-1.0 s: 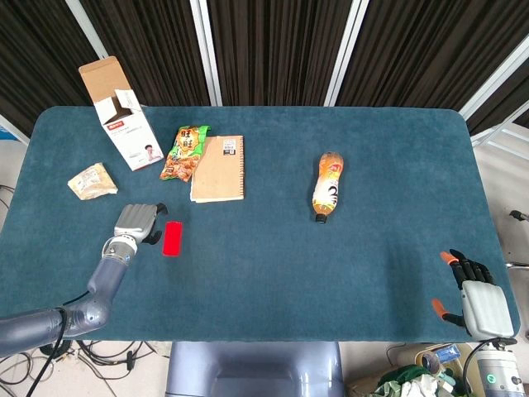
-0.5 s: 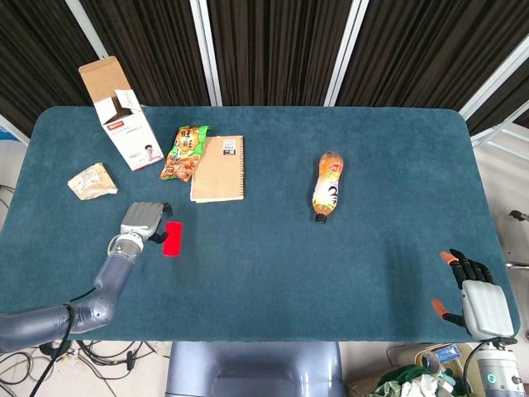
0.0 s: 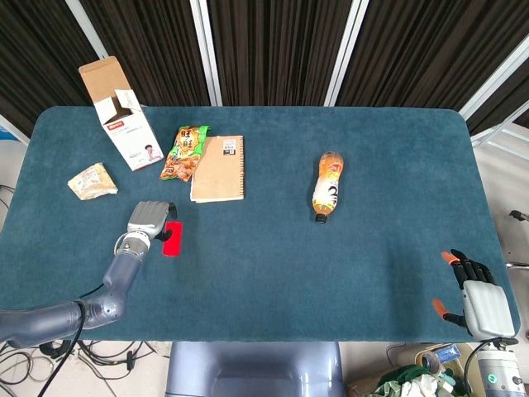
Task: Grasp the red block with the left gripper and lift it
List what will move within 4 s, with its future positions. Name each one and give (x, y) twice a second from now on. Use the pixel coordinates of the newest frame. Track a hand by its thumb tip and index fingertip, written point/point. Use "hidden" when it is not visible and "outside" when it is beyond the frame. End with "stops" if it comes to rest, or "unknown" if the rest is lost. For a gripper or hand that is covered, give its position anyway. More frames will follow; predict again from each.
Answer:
flat red block: (172, 238) (172, 238) (172, 238) (172, 238) (172, 238) (172, 239) (173, 236) (177, 229) (206, 217)
left robot hand: (170, 231)/(175, 218) (175, 231)/(179, 220) (175, 232)/(179, 222) (174, 232)/(177, 223) (173, 230)/(176, 224) (174, 228)/(177, 223) (174, 226)/(175, 222) (172, 223)/(174, 219) (199, 212)/(201, 208)

